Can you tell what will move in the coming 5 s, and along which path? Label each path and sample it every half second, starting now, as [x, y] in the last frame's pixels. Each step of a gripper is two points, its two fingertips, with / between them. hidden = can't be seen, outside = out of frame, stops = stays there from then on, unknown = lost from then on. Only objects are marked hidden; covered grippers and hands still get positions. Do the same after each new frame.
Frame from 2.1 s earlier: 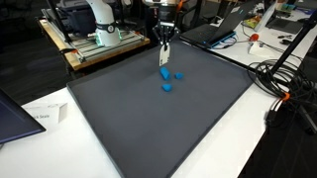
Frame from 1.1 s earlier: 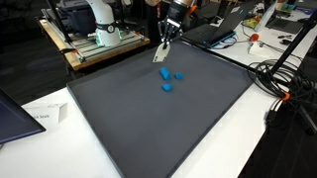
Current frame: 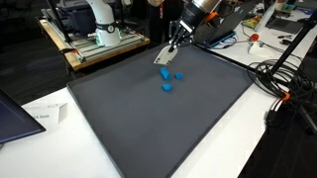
white scraper blade: [165, 55] [165, 61] [166, 65] [170, 65] [170, 61] [166, 56] [162, 57] [163, 58] [163, 58] stops
gripper: [169, 51]/[169, 52] [168, 57]/[168, 58] [169, 63]/[169, 64] [173, 63]/[173, 63] [174, 59]/[175, 59] [168, 52]/[168, 52] [164, 53]/[164, 54] [163, 54]/[163, 55] [163, 55]/[164, 55] [165, 54]/[165, 55] [166, 56]/[166, 57]

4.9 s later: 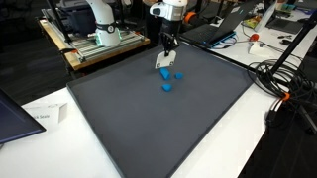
white scraper blade: [165, 59] [164, 64] [164, 66] [163, 67] [164, 69] [164, 70] [164, 71] [164, 71] [163, 71] [159, 70] [154, 69]
gripper: [166, 56]/[166, 56] [164, 60]/[164, 60] [164, 63]/[164, 63] [163, 64]/[164, 64] [163, 66]/[164, 66] [163, 67]/[163, 67] [164, 68]/[164, 69] [163, 68]/[163, 68] [161, 66]/[161, 67] [159, 66]/[159, 66] [153, 64]/[153, 65]

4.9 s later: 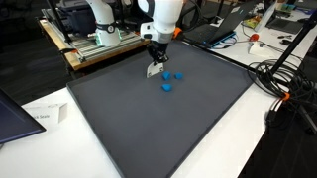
white scraper blade: [155, 69] [150, 67] [153, 63] [150, 51] [151, 44] [152, 46] [153, 51] [152, 52] [152, 53] [153, 51] [152, 48]
gripper: [154, 65]/[154, 65] [150, 63]/[151, 64] [154, 59]/[155, 59] [150, 48]/[150, 48] [154, 39]/[154, 39] [155, 41]/[156, 41] [156, 47]/[156, 47] [156, 49]/[156, 49] [156, 50]/[156, 50] [157, 48]/[158, 48] [156, 43]/[157, 44]

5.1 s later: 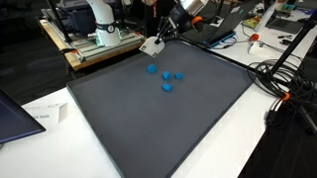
white scraper blade: [152, 47] [153, 51] [154, 55] [154, 60] [157, 65] [159, 62] [161, 58] [161, 56] [164, 54] [167, 52] [167, 53]
gripper: [156, 43]/[156, 43] [153, 47]/[154, 47] [156, 51]/[156, 51] [155, 56]/[156, 56] [157, 60]/[158, 61] [159, 58]/[160, 58] [161, 53]/[161, 54] [160, 51]/[161, 51] [162, 49]/[163, 49] stops

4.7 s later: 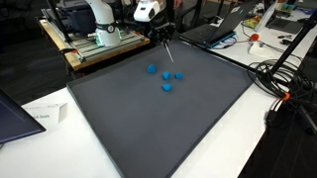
white scraper blade: [168, 51] [166, 55] [164, 58] [163, 61] [165, 60] [166, 59] [166, 59] [165, 57] [162, 56] [159, 55] [161, 47]
gripper: [165, 47]/[166, 47] [162, 52]/[162, 52] [158, 58]/[158, 58] [157, 58]/[158, 58] [160, 58]/[160, 58] [161, 58]/[162, 57] [161, 57]/[162, 57] [160, 56]/[161, 56] [160, 52]/[161, 52] [155, 56]/[156, 55] [160, 42]/[161, 42]

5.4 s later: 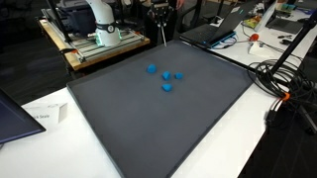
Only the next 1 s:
white scraper blade: [163, 36] [164, 29] [168, 20]
gripper: [163, 32]/[163, 32] [163, 24]/[164, 24] [167, 14]/[168, 14]

